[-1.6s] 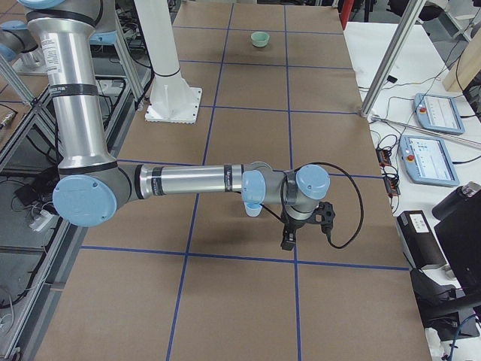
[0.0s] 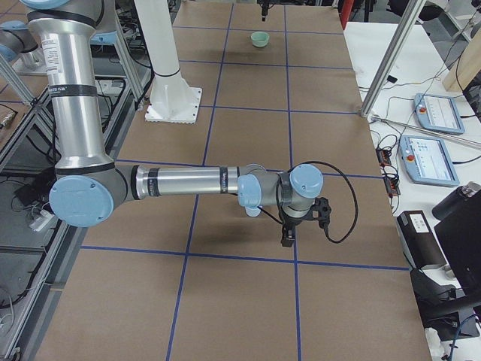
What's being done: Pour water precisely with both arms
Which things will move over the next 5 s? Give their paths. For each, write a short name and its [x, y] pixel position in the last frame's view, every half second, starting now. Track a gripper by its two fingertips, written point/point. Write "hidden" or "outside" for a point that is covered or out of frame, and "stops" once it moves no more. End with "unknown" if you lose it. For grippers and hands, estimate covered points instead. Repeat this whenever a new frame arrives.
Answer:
green bowl: [260, 39] [260, 39] [261, 41] [263, 45] [265, 50] [265, 64] [266, 81] [266, 99] [266, 105] stops
robot's left gripper: [264, 19]/[261, 25] [260, 26]/[258, 31] [261, 31]/[259, 37] [260, 36]/[260, 37] [264, 43]/[264, 43] [259, 72]/[259, 72] [262, 93]/[262, 93] [264, 99]/[264, 99] stops

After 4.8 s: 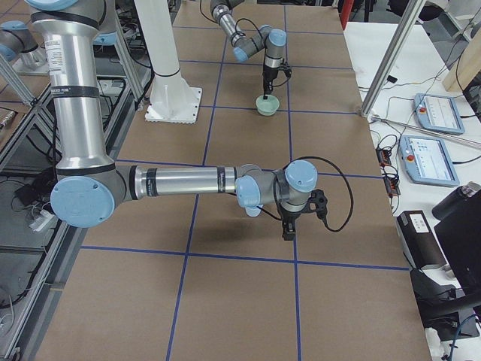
robot's left gripper: [265, 99]/[265, 100] [265, 95]/[267, 100] [265, 85]/[267, 91] [264, 84]/[266, 89] stops
robot's right gripper: [283, 212]/[286, 235] [283, 211]/[286, 235] [272, 214]/[278, 237] [255, 207]/[265, 229] [239, 200]/[252, 219] [238, 197]/[252, 215] [240, 198]/[253, 216] [242, 197]/[254, 214] [245, 198]/[256, 214] stops

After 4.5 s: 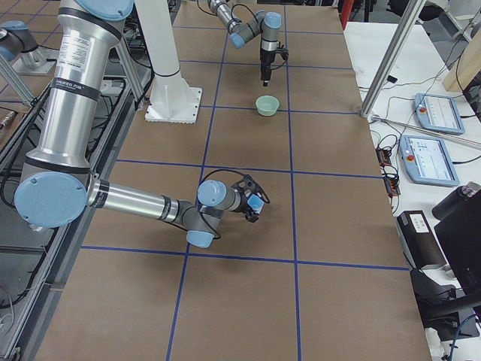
light blue cup: [255, 204] [255, 204] [256, 203] [256, 204] [256, 202] [259, 197] [263, 190] [276, 157] [270, 136] [264, 115] [261, 102]
robot's left gripper: [263, 81]/[265, 87] [263, 81]/[265, 87] [263, 81]/[265, 87] [263, 81]/[265, 87] [262, 81]/[264, 86] [262, 80]/[264, 86] [264, 75]/[266, 80] [267, 63]/[269, 67] [271, 58]/[272, 63] [272, 56]/[272, 61] [272, 52]/[272, 57]
robot's right gripper: [245, 198]/[257, 215] [246, 198]/[258, 215] [249, 198]/[260, 214] [249, 198]/[261, 214] [249, 198]/[261, 213] [252, 197]/[262, 209] [261, 183]/[270, 195] [272, 153]/[280, 164] [268, 120]/[275, 129] [261, 100]/[267, 107] [258, 100]/[266, 105]

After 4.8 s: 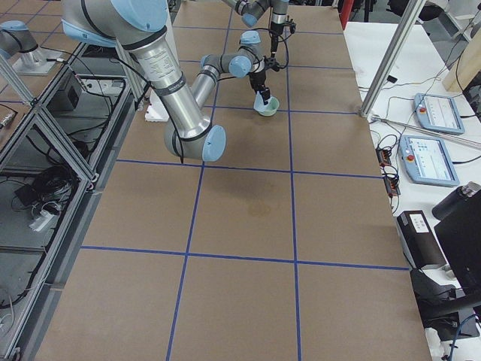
light blue cup: [261, 102] [261, 101] [263, 100] [268, 98] [273, 97] [275, 96] [276, 94] [275, 93] [275, 94] [277, 108] [277, 135]
robot's right gripper: [259, 99]/[266, 105] [257, 100]/[267, 104] [259, 100]/[270, 101] [265, 100]/[277, 99] [267, 100]/[279, 97] [269, 100]/[282, 95] [269, 99]/[281, 94] [268, 96]/[281, 91] [269, 97]/[282, 92] [272, 103]/[284, 103] [275, 132]/[285, 137]

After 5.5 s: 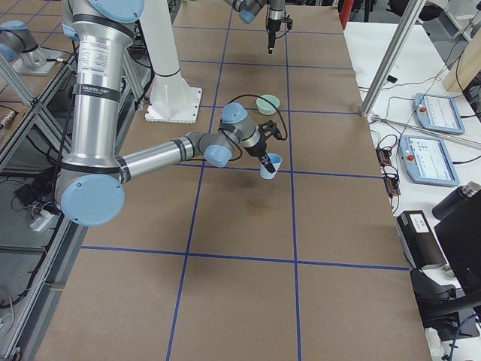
light blue cup: [270, 166] [269, 183] [268, 199] [266, 201] [265, 203] [264, 203] [263, 204] stops
robot's left gripper: [269, 49]/[269, 54] [269, 49]/[269, 54] [269, 49]/[269, 53] [269, 49]/[269, 53] [269, 48]/[269, 53] [269, 48]/[269, 53] [269, 48]/[269, 53] [267, 55]/[268, 59] [266, 78]/[268, 84] [263, 91]/[265, 99] [264, 97]/[265, 102]
robot's right gripper: [268, 160]/[274, 170] [265, 186]/[268, 199] [267, 192]/[268, 207] [266, 195]/[267, 210] [265, 196]/[265, 211] [263, 194]/[263, 214] [263, 191]/[264, 211] [271, 192]/[272, 214] [283, 193]/[286, 216] [285, 196]/[292, 219] [285, 194]/[293, 218]

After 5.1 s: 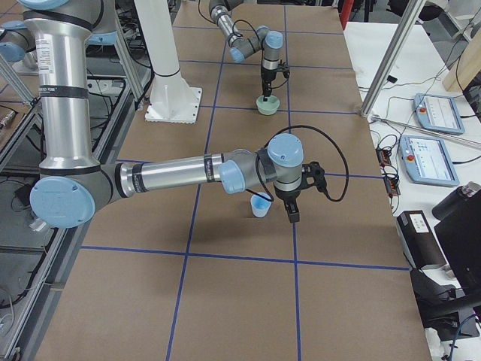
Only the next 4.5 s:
green bowl: [268, 105] [267, 81] [266, 57] [266, 48] [266, 45] stops
robot's left gripper: [264, 98]/[265, 101] [268, 88]/[268, 88] [267, 54]/[267, 54] [267, 38]/[267, 38] [267, 37]/[267, 37] [269, 30]/[267, 34] [274, 15]/[273, 20] outside/[278, 4] outside/[276, 1] outside/[270, 0]
robot's right gripper: [285, 194]/[293, 218] [285, 194]/[292, 217] [282, 196]/[289, 220] [276, 200]/[285, 224] [276, 201]/[285, 224] [276, 200]/[285, 224] [274, 201]/[282, 225] [271, 203]/[278, 227] [272, 207]/[280, 230] [271, 212]/[278, 235]

